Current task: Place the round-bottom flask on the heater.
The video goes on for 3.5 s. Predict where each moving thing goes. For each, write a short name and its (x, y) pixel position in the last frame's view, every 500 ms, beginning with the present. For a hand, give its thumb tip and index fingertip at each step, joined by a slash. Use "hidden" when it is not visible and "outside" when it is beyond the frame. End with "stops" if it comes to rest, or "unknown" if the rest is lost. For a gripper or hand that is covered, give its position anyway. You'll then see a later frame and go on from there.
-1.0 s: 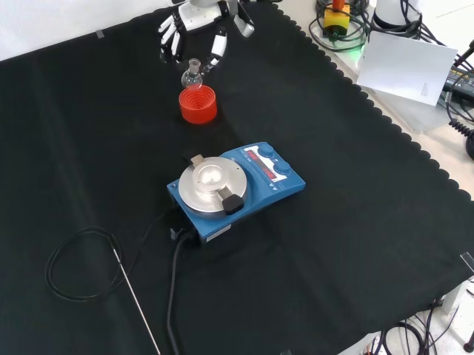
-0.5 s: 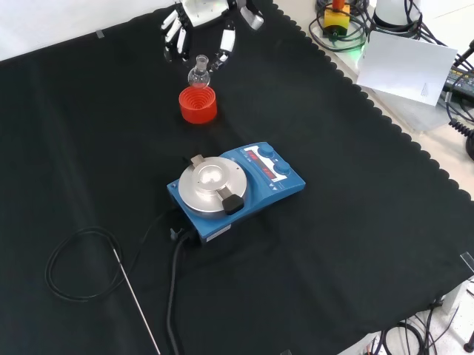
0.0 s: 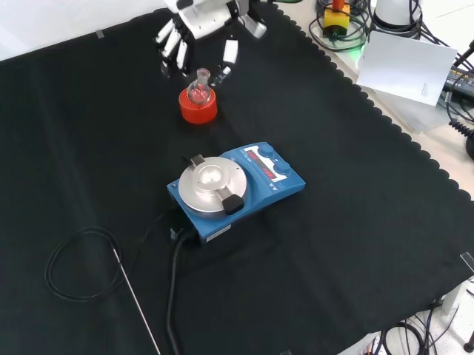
clear glass round-bottom flask: (199, 88) (193, 113) (191, 146) (207, 158) (210, 162) (209, 165) (210, 168) (210, 171)
white five-fingered robot hand: (212, 84)/(187, 78) (206, 107)/(182, 103) (204, 140)/(179, 136) (220, 152)/(193, 151) (224, 155)/(199, 157) (222, 157)/(199, 160) (223, 158)/(199, 163) (221, 158)/(190, 162)

